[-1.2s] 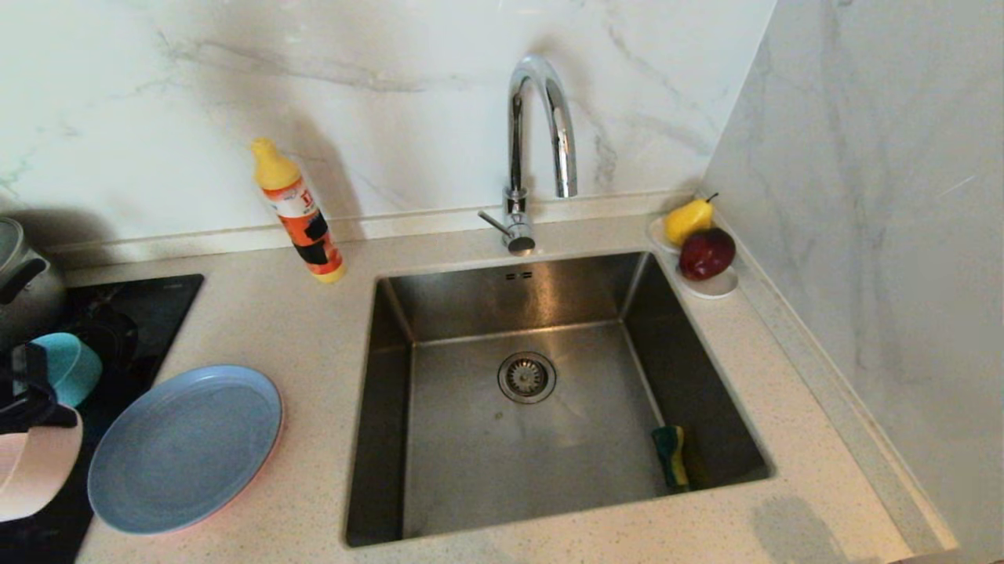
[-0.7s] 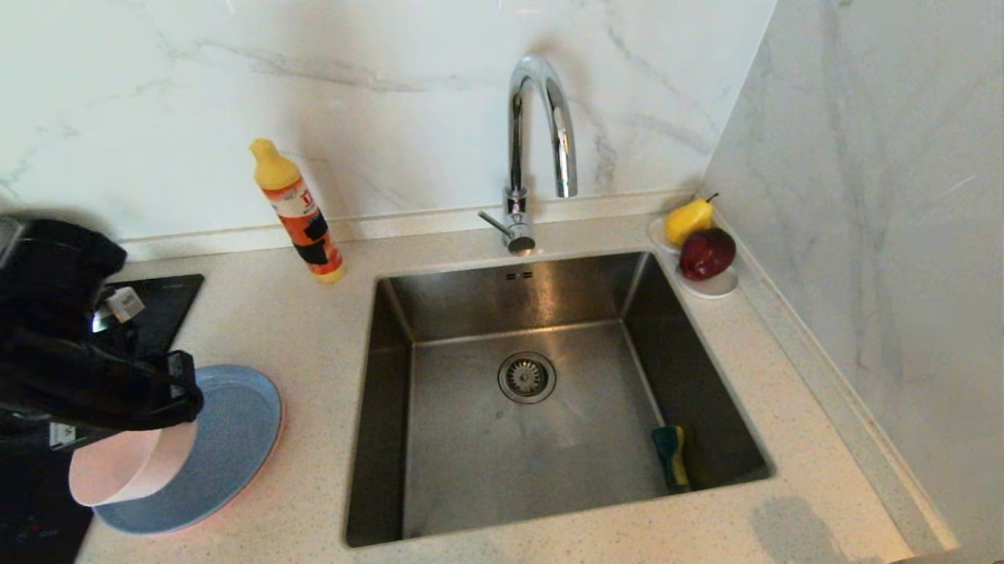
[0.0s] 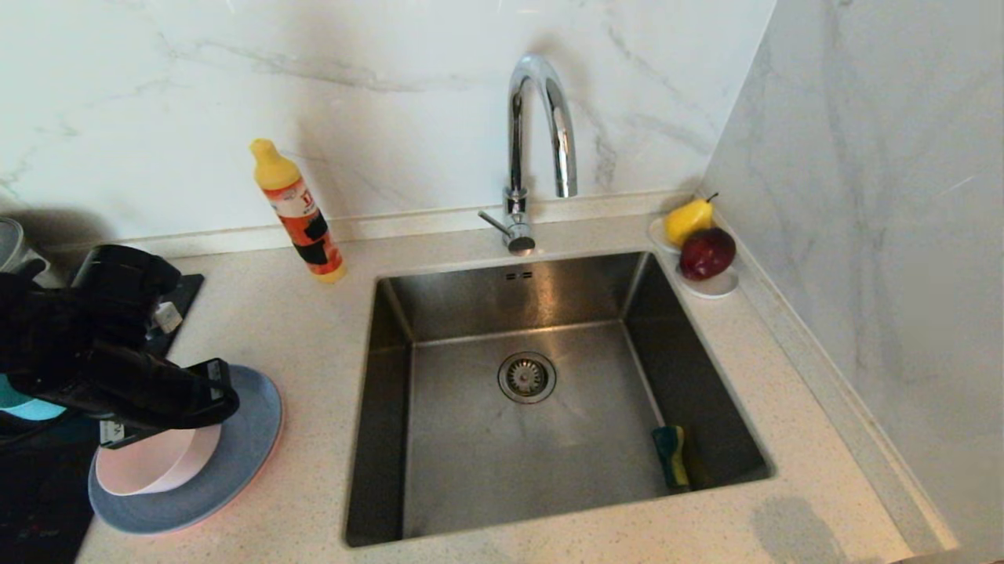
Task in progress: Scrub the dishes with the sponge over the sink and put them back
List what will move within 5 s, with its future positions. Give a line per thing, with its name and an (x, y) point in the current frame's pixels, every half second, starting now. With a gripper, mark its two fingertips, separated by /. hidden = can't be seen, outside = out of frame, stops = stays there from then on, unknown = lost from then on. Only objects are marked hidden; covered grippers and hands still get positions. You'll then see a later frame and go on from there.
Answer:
teal bowl: (41, 376) (41, 376) (41, 376) (41, 376) (41, 376) (41, 376) (39, 378) (34, 383) (29, 389) (44, 374) (112, 382)
robot's left gripper: (212, 420)/(216, 419) (178, 408)/(235, 384) (104, 357)/(144, 338) (60, 330)/(63, 329) (31, 362)/(84, 331) (38, 377)/(107, 336) (47, 389)/(121, 344) (69, 382)/(104, 360) (76, 361)/(78, 360) (83, 338)/(84, 337) (173, 343)/(175, 342)

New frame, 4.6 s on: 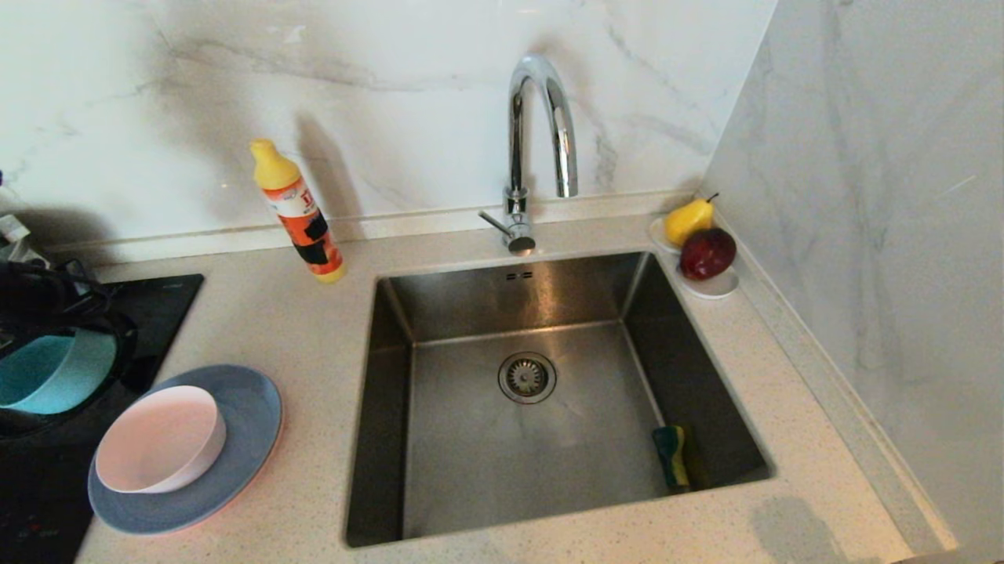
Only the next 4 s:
teal bowl: (50, 368) (123, 386) (140, 425) (144, 427) (147, 429) stops
robot's left gripper: (102, 333)/(104, 332) (181, 352)/(183, 352) (195, 390)/(196, 389) (196, 394)/(197, 393) (187, 398)/(206, 390) (160, 366)/(223, 339) (203, 239)/(204, 238) (82, 225)/(84, 225) outside

